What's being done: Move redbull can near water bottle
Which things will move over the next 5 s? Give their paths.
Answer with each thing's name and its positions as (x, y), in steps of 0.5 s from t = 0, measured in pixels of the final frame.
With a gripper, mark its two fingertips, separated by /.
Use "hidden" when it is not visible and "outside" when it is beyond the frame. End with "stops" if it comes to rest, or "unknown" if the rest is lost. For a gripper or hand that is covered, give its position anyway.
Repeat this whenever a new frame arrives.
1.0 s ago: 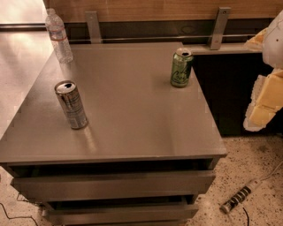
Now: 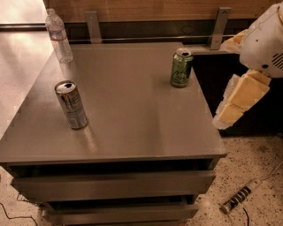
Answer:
robot gripper: (218, 124)/(222, 46) (176, 126)/(190, 53) (133, 127)/(153, 60) (123, 127)/(145, 62) (110, 124)/(131, 62) (93, 121)/(114, 63) (77, 123)/(99, 68) (66, 125)/(88, 73) (61, 127)/(81, 77) (60, 113)/(75, 85) (60, 107)/(72, 88)

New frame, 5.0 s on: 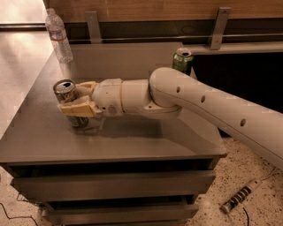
silver Red Bull can: (71, 104) (78, 94) (84, 83) (97, 67) (108, 52) (109, 48) (107, 46) (101, 43) (93, 41) (95, 45) (95, 46)
robot gripper: (60, 107)/(72, 88) (66, 95)/(77, 80) (73, 83)/(83, 72) (85, 66)/(95, 56) (97, 50)/(106, 41) (98, 46)/(107, 38) (97, 44)/(106, 37) (91, 41)/(100, 34) (84, 39)/(93, 33) (86, 43)/(95, 36) (85, 45)/(98, 37)

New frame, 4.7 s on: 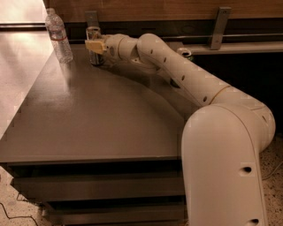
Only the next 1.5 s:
robot gripper: (87, 44)/(96, 38) (84, 45)/(99, 37) (82, 46)/(102, 37) (80, 47)/(104, 36)

